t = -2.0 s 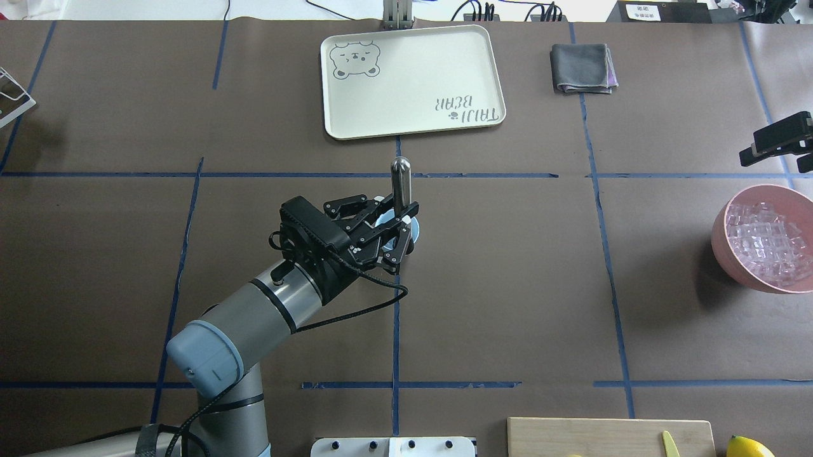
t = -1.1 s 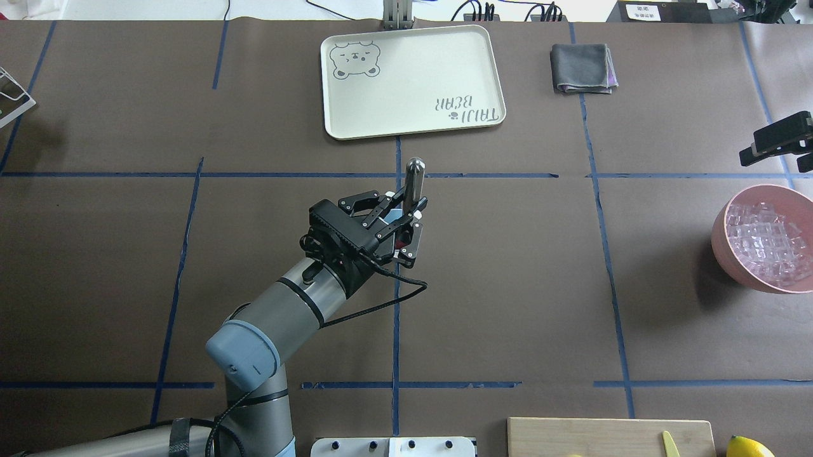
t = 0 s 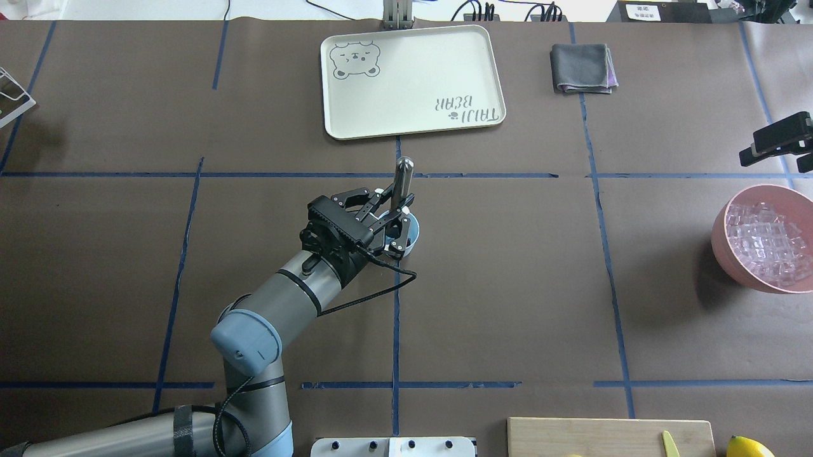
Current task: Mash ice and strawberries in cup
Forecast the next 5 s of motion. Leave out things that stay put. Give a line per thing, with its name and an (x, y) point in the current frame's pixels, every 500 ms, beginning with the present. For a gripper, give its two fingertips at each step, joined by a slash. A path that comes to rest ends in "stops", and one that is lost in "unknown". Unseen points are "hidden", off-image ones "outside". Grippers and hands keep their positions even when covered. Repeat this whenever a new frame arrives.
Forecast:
metal muddler: (400, 201) (402, 201) (413, 197) (414, 169) (378, 156) (304, 136) (183, 114) hidden hidden hidden hidden
robot's left gripper: (400, 187)/(413, 197) (400, 189)/(413, 198) (415, 179)/(429, 190) (412, 157)/(429, 169) (365, 144)/(382, 156) (267, 108)/(284, 117) (123, 112)/(140, 119) (10, 181)/(27, 184) outside outside outside/(5, 249)

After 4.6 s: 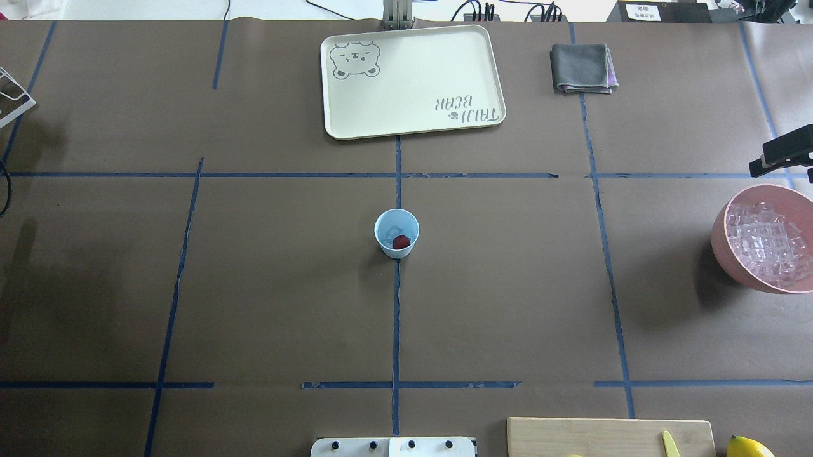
robot's left gripper: outside outside/(7, 250) outside/(9, 254) outside/(27, 246) outside/(6, 214) outside outside outside outside outside outside
robot's right gripper: (753, 172)/(807, 177) (753, 172)/(807, 177) (753, 172)/(807, 177) (753, 172)/(807, 177) (797, 164)/outside outside outside outside outside outside outside

